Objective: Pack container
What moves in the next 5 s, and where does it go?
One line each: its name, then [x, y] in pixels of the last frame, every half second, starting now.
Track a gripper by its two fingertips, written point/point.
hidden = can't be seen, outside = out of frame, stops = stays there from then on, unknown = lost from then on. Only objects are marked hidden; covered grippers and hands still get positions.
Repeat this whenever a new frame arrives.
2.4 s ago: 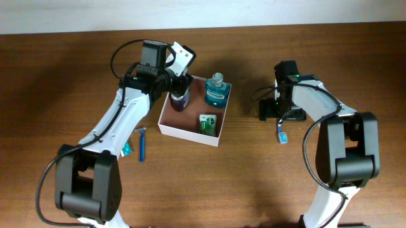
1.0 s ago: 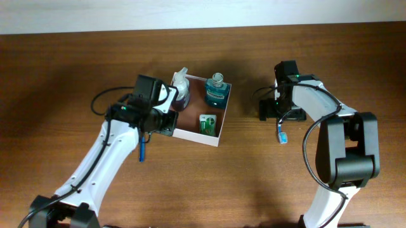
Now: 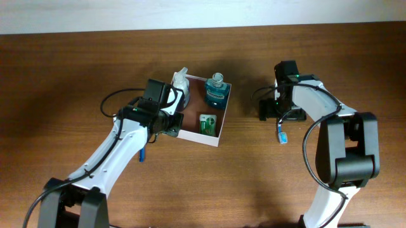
purple soap pump bottle: [180, 93] [180, 94] [178, 96] [177, 98] [176, 99] stops
robot's left gripper: [174, 121]/[174, 121] [174, 125]/[174, 125] [178, 129]/[178, 129] [184, 133]/[184, 133] [182, 132]/[182, 132] [173, 127]/[173, 127] [170, 125]/[170, 125] [170, 129]/[170, 129] [170, 130]/[170, 130] [169, 135]/[169, 135] [167, 117]/[167, 117]

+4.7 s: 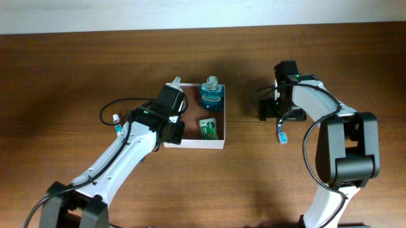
blue razor: [141, 144] [141, 144] [141, 144] [141, 144] [141, 144] [141, 144] [143, 141] [153, 126] [162, 116] [172, 124] [181, 132]
robot's left gripper: [170, 132]/[170, 132] [145, 119]/[145, 119] [119, 132]/[133, 129] [131, 141]/[143, 138] [136, 146]/[146, 143] [139, 145]/[144, 144] [141, 145]/[143, 144] [140, 135]/[142, 135] [170, 117]/[172, 117] [185, 115]/[200, 118] [143, 112]/[167, 109]

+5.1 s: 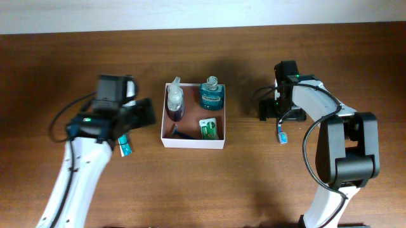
toothpaste tube: [122, 136] [122, 136] [122, 136] [122, 136] [121, 137] [120, 138] [122, 130] [157, 117] [187, 121] [193, 122] [187, 123]
robot's left gripper: [126, 117]/[151, 111] [102, 126]/[126, 114] [110, 126]/[132, 116] [111, 127]/[130, 119] [108, 129]/[127, 122] [117, 128]/[122, 126] [118, 128]/[119, 128] [162, 108]/[164, 108] [198, 109]/[199, 110] [194, 104]/[209, 115] [136, 102]/[165, 107]

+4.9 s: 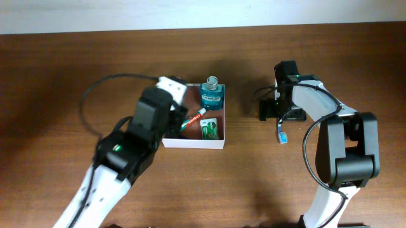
blue toothbrush: [279, 118] [279, 118] [279, 118] [279, 118] [279, 118] [282, 124] [264, 122] [233, 125] [214, 116] [202, 108] [202, 110]
robot's left gripper: [161, 98]/[182, 106] [75, 113]/[112, 99] stops
robot's right gripper: [263, 119]/[290, 119] [263, 119]/[290, 119] [263, 119]/[290, 119] [262, 118]/[288, 119] [278, 120]/[278, 120] [281, 126]/[281, 126] [266, 120]/[266, 120] [231, 129]/[231, 129] [204, 114]/[204, 114] [200, 107]/[200, 107] [197, 111]/[202, 106]

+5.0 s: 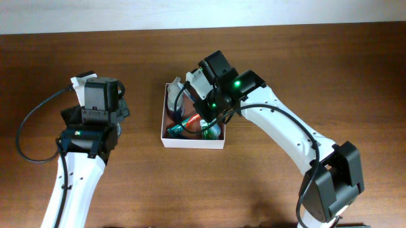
robot's right gripper: [197, 111]/[202, 106] [192, 121]/[212, 103] [225, 128]/[253, 98] [315, 213]/[352, 172] outside/[375, 194] outside/[367, 191] [301, 193]/[344, 165] [277, 148]/[319, 128] [275, 142]/[315, 127] [266, 143]/[300, 129] [266, 148]/[298, 135]

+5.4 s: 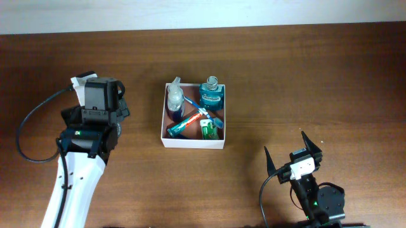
robot's left gripper: [75, 115]/[111, 101] [75, 115]/[111, 101] [75, 115]/[111, 101] [63, 117]/[101, 100] [35, 146]/[77, 122] [38, 197]/[80, 174] [68, 189]/[105, 172] [79, 160]/[112, 147] [98, 146]/[131, 141] [101, 146]/[137, 145] [101, 146]/[137, 145]

